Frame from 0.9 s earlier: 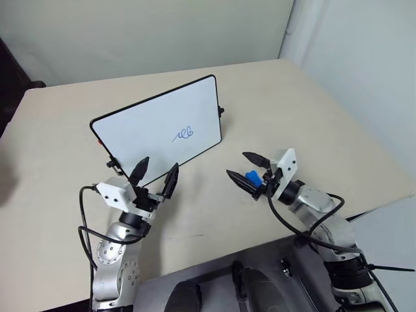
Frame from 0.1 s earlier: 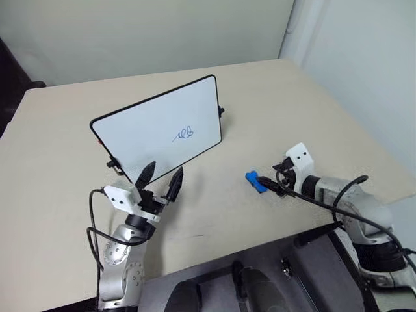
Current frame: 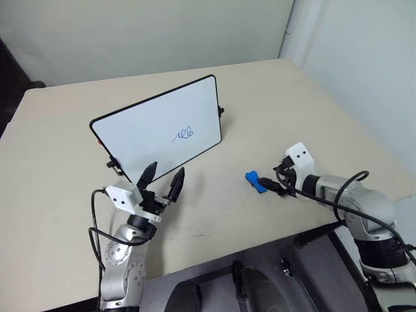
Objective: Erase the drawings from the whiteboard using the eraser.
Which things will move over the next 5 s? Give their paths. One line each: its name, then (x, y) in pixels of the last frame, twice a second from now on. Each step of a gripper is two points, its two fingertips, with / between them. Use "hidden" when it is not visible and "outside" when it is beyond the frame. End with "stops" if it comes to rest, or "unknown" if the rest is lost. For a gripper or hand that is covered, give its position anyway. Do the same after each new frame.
blue eraser: (256, 181) (258, 181) (256, 181) (254, 183) (229, 153) (209, 131) (192, 124) (177, 139) (177, 137) (177, 134) (172, 136)
left gripper: (157, 162)/(183, 167) (158, 163)/(185, 169) (158, 165)/(184, 170) (157, 166)/(183, 171) (152, 166)/(180, 171) (143, 165)/(171, 169) (142, 168)/(171, 171) (140, 169)/(169, 172) (140, 168)/(169, 171) stops
right gripper: (257, 180)/(273, 168) (251, 188)/(266, 174) (250, 188)/(262, 177) (251, 188)/(259, 181) (226, 158)/(233, 153) (205, 136)/(213, 132) (188, 129)/(196, 125) (176, 144)/(183, 138) (175, 142)/(182, 136) (175, 139)/(182, 133) (170, 140)/(177, 135)

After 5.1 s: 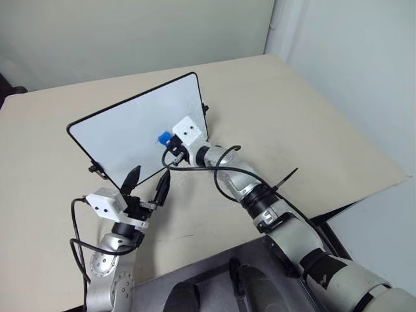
blue eraser: (167, 140) (175, 141) (186, 133) (160, 145) (176, 136) (166, 134) (169, 136) (168, 130) (163, 134) (170, 133) (177, 123)
right gripper: (165, 144)/(172, 138) (173, 145)/(180, 140) (183, 136)/(190, 131) (158, 151)/(165, 145) (174, 141)/(181, 135) (164, 139)/(171, 133) (167, 141)/(174, 135) (166, 135)/(174, 129) (162, 139)/(169, 132) (168, 138)/(175, 131) (176, 128)/(183, 122)

